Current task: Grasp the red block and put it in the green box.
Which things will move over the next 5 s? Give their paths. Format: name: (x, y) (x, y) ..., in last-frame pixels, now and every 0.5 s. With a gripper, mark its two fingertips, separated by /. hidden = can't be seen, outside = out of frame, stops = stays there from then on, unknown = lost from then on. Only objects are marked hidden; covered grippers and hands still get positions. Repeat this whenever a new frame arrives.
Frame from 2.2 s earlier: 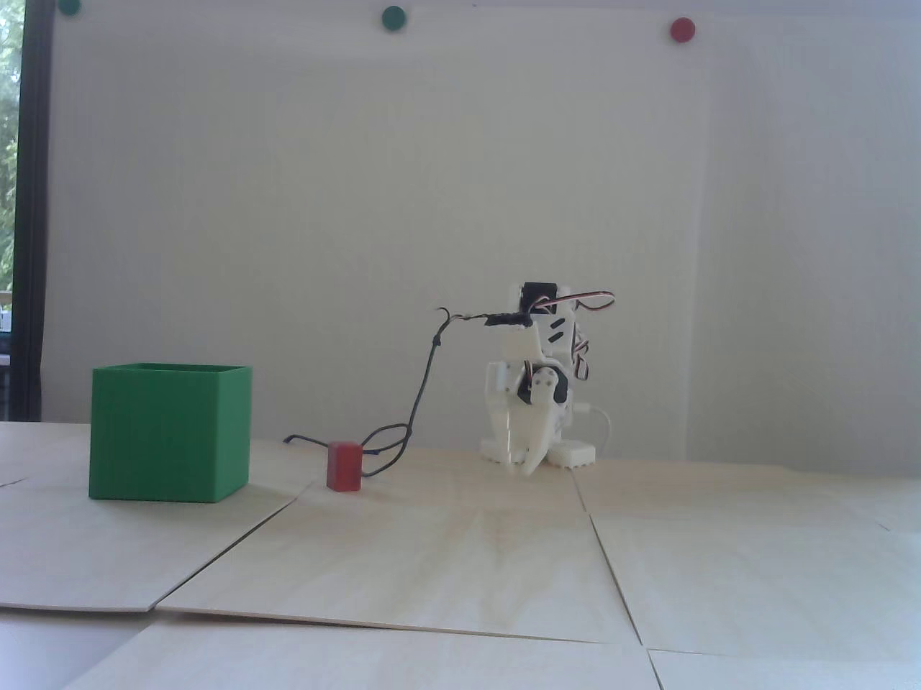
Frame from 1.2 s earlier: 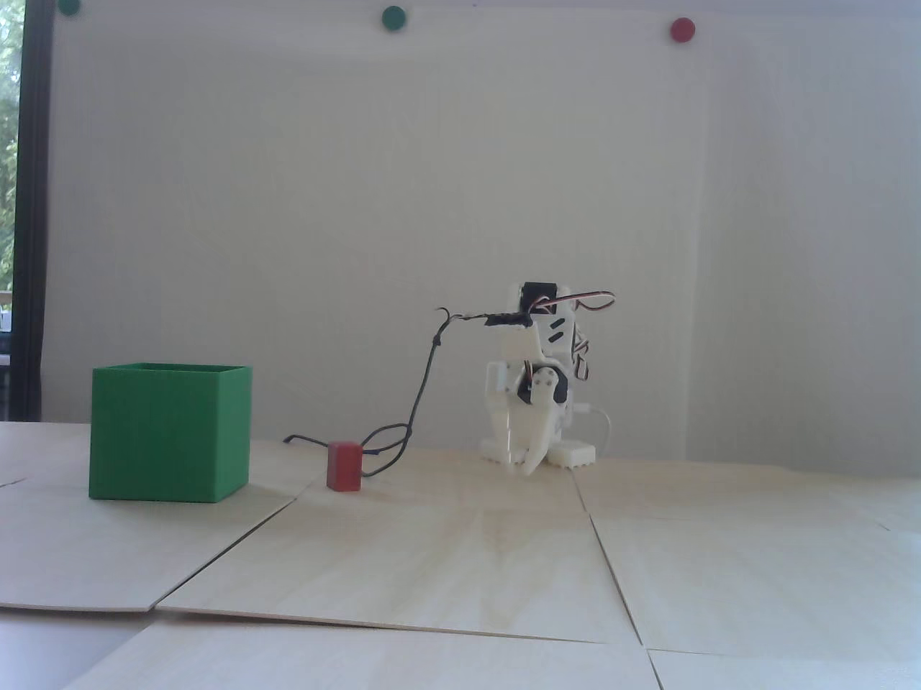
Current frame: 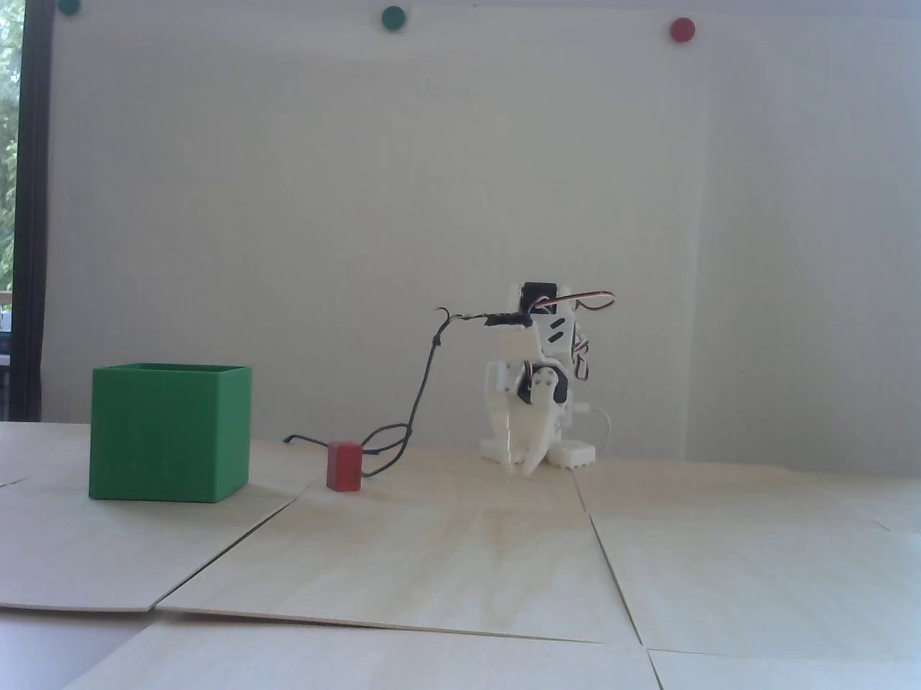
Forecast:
gripper: (510, 465)/(511, 465) (431, 418)/(431, 418) (407, 388)/(407, 388) (415, 328)/(415, 328) (394, 281)/(394, 281) (403, 303)/(403, 303) (432, 354)/(432, 354) (436, 388)/(436, 388) (391, 397)/(391, 397) (328, 403)/(329, 403) (321, 406)/(350, 411)

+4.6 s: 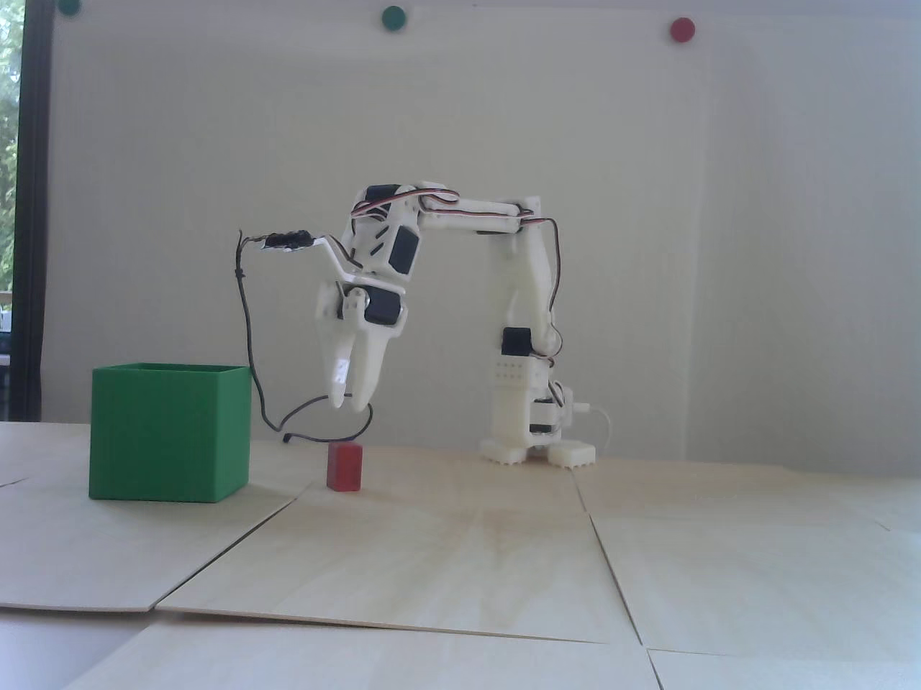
gripper: (323, 404)/(330, 405) (323, 410)/(353, 415) (350, 428)/(381, 434) (354, 425)/(382, 432) (349, 427)/(376, 433) (369, 466)/(397, 474) (363, 465)/(389, 473) (357, 461)/(375, 470) (358, 458)/(369, 467) (335, 460)/(344, 468) (334, 458)/(336, 460)

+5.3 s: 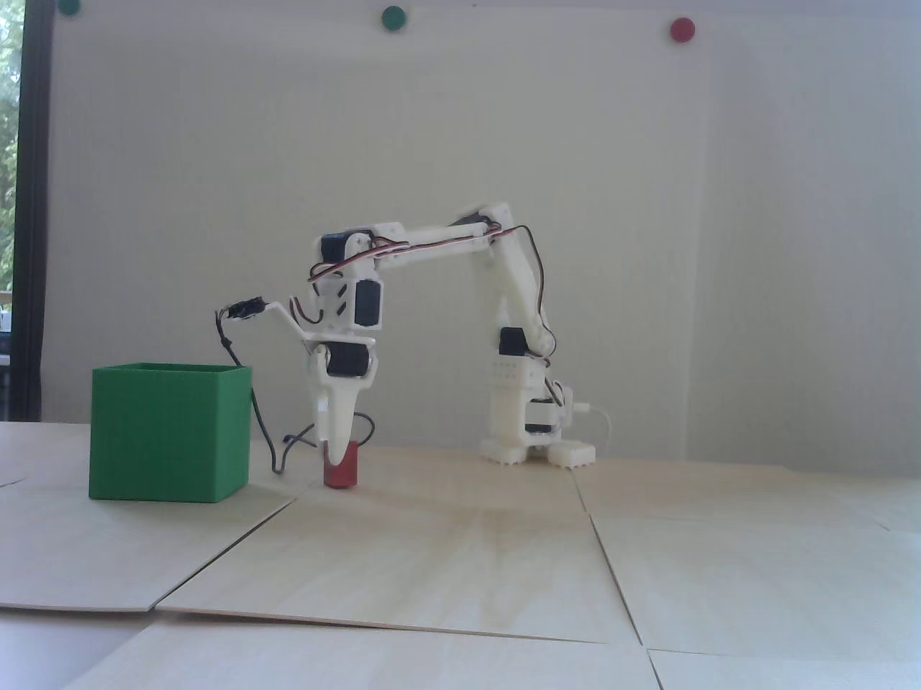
red block: (340, 463) (317, 395) (263, 319) (206, 270) hidden hidden hidden hidden hidden hidden hidden
gripper: (334, 457)/(336, 460) (287, 391)/(289, 391) (219, 279)/(220, 276) (187, 248)/(188, 243) (189, 248)/(189, 246) (270, 297)/(270, 297) (444, 312)/(445, 312) (496, 417)/(496, 417) (505, 463)/(505, 463) (506, 464)/(506, 464) (513, 465)/(513, 465)

